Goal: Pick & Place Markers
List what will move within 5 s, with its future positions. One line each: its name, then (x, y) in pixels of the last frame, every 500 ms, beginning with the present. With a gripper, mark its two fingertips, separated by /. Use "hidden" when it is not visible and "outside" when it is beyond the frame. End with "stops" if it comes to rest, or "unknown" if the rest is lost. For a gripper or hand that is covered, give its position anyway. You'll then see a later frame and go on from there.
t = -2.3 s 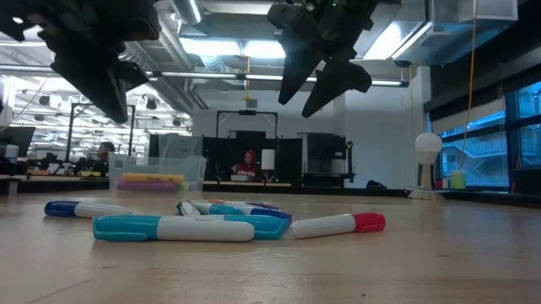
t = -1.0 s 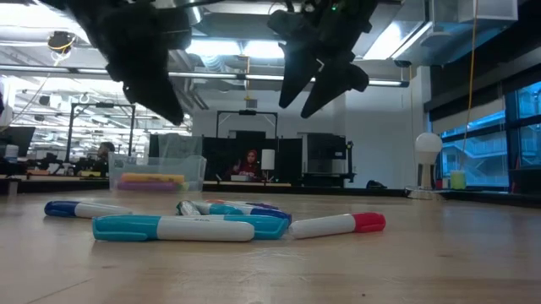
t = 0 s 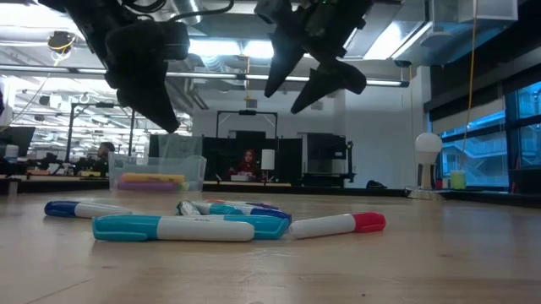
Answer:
white marker with dark blue cap: (89, 209) (89, 209) (89, 209) (89, 209) (89, 209) (91, 209) (95, 208) (100, 207) hidden hidden hidden
robot's left gripper: (174, 131)/(175, 129) (174, 131)/(176, 128) (166, 145)/(166, 141) (152, 166)/(149, 161) (146, 165)/(131, 163) (141, 193)/(124, 192) (110, 198)/(88, 194) (86, 228)/(70, 231) (70, 177)/(61, 176) outside outside
robot's right gripper: (269, 98)/(294, 113) (251, 82)/(276, 101) (251, 82)/(276, 101) (252, 83)/(277, 102) (252, 82)/(276, 102) (253, 83)/(277, 103) (253, 82)/(277, 102) (253, 82)/(277, 102) (249, 81)/(272, 101) (249, 82)/(271, 101) (250, 87)/(271, 105)

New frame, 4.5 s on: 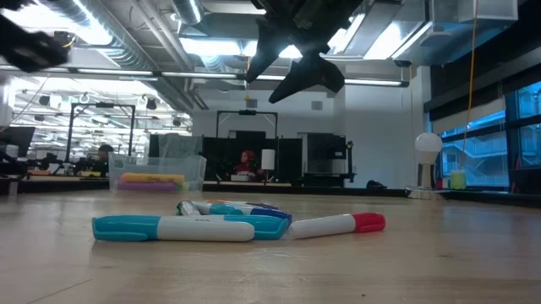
robot's left gripper: outside outside outside outside outside outside outside (102, 95)/(85, 83) (206, 85)/(203, 74) (244, 128)/(239, 118) (245, 193)/(233, 190)
robot's right gripper: (249, 82)/(271, 101) (250, 87)/(271, 105) (249, 88)/(270, 105) (249, 88)/(270, 106) (249, 88)/(270, 106) (249, 88)/(270, 106) (254, 88)/(274, 105) (335, 83)/(348, 81) (345, 105)/(364, 116) (363, 106)/(380, 117) (370, 103)/(385, 112)

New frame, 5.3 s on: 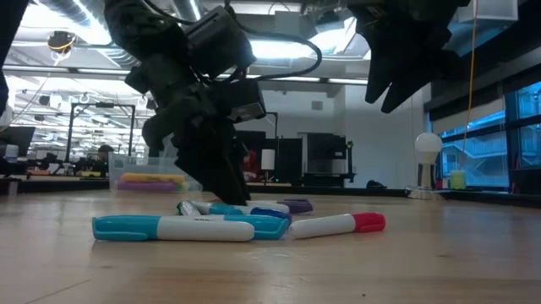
white marker with orange cap: (251, 207) (251, 203) (247, 203) (245, 203) (245, 203) (245, 203) (245, 203) (245, 203) (245, 203) (245, 203) (238, 203)
robot's left gripper: (246, 214)/(240, 213) (245, 205)/(243, 204) (255, 173)/(255, 173) (277, 175)/(275, 175) (263, 214)/(262, 215) (200, 114)/(199, 112) outside outside outside (221, 119)/(213, 112) (238, 206)/(230, 209)
robot's right gripper: (371, 104)/(386, 112) (371, 104)/(385, 112) (369, 102)/(383, 111) (368, 102)/(383, 111) (368, 102)/(382, 111) (358, 103)/(371, 112) (333, 92)/(346, 104) (332, 92)/(345, 104) (337, 90)/(350, 103) (338, 83)/(353, 97) (353, 67)/(368, 83)

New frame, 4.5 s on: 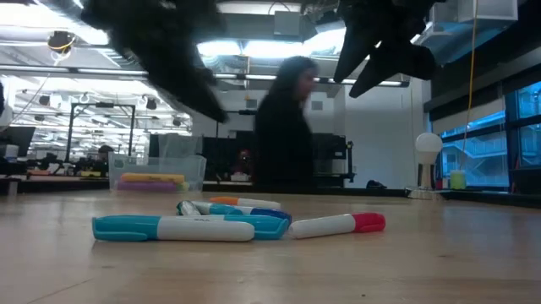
white marker with orange cap: (245, 203) (238, 203) (231, 202) hidden hidden hidden hidden hidden hidden hidden hidden
white marker with dark blue cap: (251, 214) (251, 214) (251, 214) (251, 214) (251, 214) (251, 214) (251, 214) (251, 214) (251, 214) (251, 214) (251, 197)
robot's left gripper: (221, 119)/(213, 112) (238, 206)/(230, 209) (224, 203)/(222, 203) outside outside outside (139, 26)/outside (226, 109)/(215, 102) (252, 164)/(242, 163) (270, 184)/(260, 183) (269, 215)/(259, 216)
robot's right gripper: (338, 83)/(353, 97) (353, 67)/(368, 83) (360, 79)/(375, 92) (333, 87)/(347, 97) (313, 84)/(327, 95) (343, 88)/(356, 100) (355, 82)/(369, 95) (359, 76)/(374, 91) (360, 79)/(374, 92) (362, 80)/(376, 93) (358, 84)/(371, 96)

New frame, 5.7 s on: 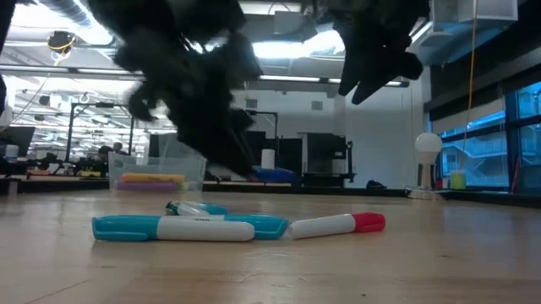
white marker with green cap: (186, 210) (186, 210) (186, 210) (186, 210) (186, 210) (186, 210) (188, 210) (196, 208) (208, 207) stops
white marker with teal cap: (204, 209) (204, 209) (204, 209) (204, 209) (204, 209) (204, 209) (206, 208) (215, 207) (225, 205) stops
robot's left gripper: (257, 178)/(254, 177) (89, 95)/(81, 89) outside outside outside outside (195, 104)/(184, 94) (202, 186)/(185, 186) (205, 207)/(195, 209) (216, 184)/(209, 185) (223, 173)/(222, 173)
robot's right gripper: (343, 96)/(355, 104) (326, 93)/(337, 101) (326, 91)/(337, 99) (326, 93)/(337, 100) (326, 93)/(337, 100) (319, 89)/(330, 99) (312, 67)/(325, 86) (315, 69)/(329, 88) (313, 72)/(327, 91) (313, 73)/(327, 91) (312, 77)/(326, 94)

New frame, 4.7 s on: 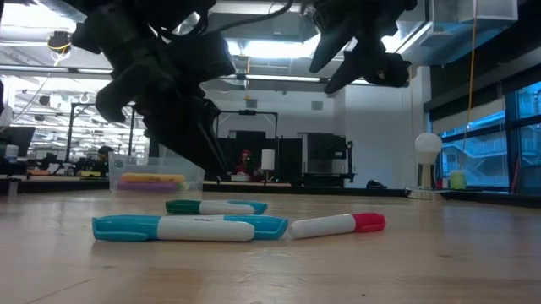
white marker with teal cap: (228, 207) (228, 207) (228, 207) (228, 207) (228, 207) (232, 207) (245, 207) (243, 206) (251, 205) (260, 205) (220, 137)
robot's left gripper: (224, 171)/(220, 172) (225, 173)/(225, 173) (230, 174)/(229, 174) (235, 178)/(234, 179) (236, 178)/(231, 177) (234, 197)/(229, 197) (244, 210)/(240, 212) (257, 180)/(254, 180) (247, 204)/(241, 206) (252, 222)/(251, 223) (226, 153)/(225, 154)
robot's right gripper: (314, 74)/(328, 93) (311, 77)/(326, 95) (310, 79)/(324, 96) (308, 82)/(323, 97) (308, 81)/(323, 97) (309, 81)/(323, 97) (309, 81)/(323, 97) (309, 80)/(324, 96) (307, 84)/(321, 100) (310, 79)/(324, 95) (306, 82)/(321, 98)

